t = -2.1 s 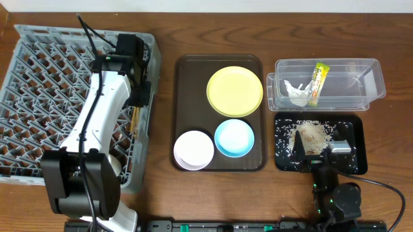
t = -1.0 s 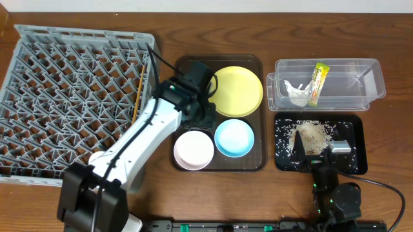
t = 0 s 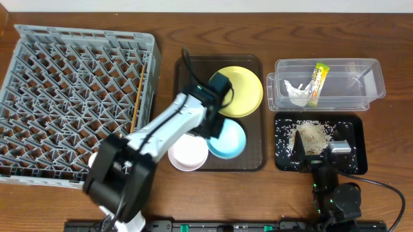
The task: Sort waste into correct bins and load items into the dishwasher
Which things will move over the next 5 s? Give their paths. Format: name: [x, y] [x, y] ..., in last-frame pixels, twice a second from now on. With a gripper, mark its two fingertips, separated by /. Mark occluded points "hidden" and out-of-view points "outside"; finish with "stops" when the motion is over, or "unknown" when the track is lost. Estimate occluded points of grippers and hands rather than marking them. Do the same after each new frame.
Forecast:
light blue bowl: [226, 139] [133, 75] [108, 63] [104, 66] [112, 74] [120, 83] [127, 90] [127, 90] [127, 90] hidden hidden
pale pink bowl: [188, 151] [188, 151] [188, 151] [188, 151] [188, 151] [188, 151] [188, 151] [188, 149] [189, 137] [108, 85] [75, 81]
left gripper: [206, 131]/[214, 133] [129, 67]/[131, 75] [104, 55]/[103, 62] [98, 59]/[97, 65] [119, 78]/[126, 83] [141, 97]/[154, 102] [159, 119]/[177, 123] [166, 144]/[177, 145] [168, 137]/[176, 138] [105, 76]/[105, 85] [63, 74]/[61, 81]

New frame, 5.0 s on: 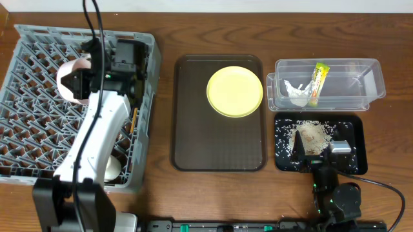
pale pink bowl: [75, 81] [79, 82] [83, 84] [89, 88] [97, 96] [105, 104] [110, 109] stops
yellow plate: [235, 92] [235, 92] [235, 92] [235, 92] [235, 92] [235, 92] [235, 92] [207, 92] [94, 75] [65, 78] [62, 80]
left gripper: [63, 74]/[61, 81] [68, 75]/[66, 82] [73, 77]/[70, 83] [93, 79]/[92, 86] [137, 85]/[139, 90] [180, 90]/[185, 95] [207, 95]/[214, 99] [180, 85]/[187, 88] [80, 68]/[84, 72] [41, 69]/[45, 73] [38, 69]/[44, 73]

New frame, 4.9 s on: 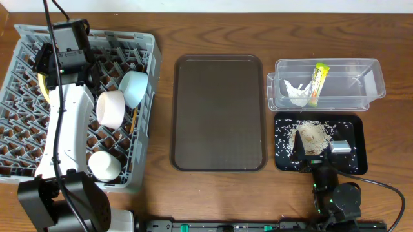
yellow plate: [62, 80] [63, 80] [68, 84] [74, 88] stops
left gripper: [38, 70]/[44, 73] [37, 66]/[44, 71] [53, 66]/[62, 70] [68, 66]/[81, 70] [137, 102]/[170, 107] [114, 81]/[152, 83] [117, 115]/[154, 119] [122, 129]/[158, 133] stops

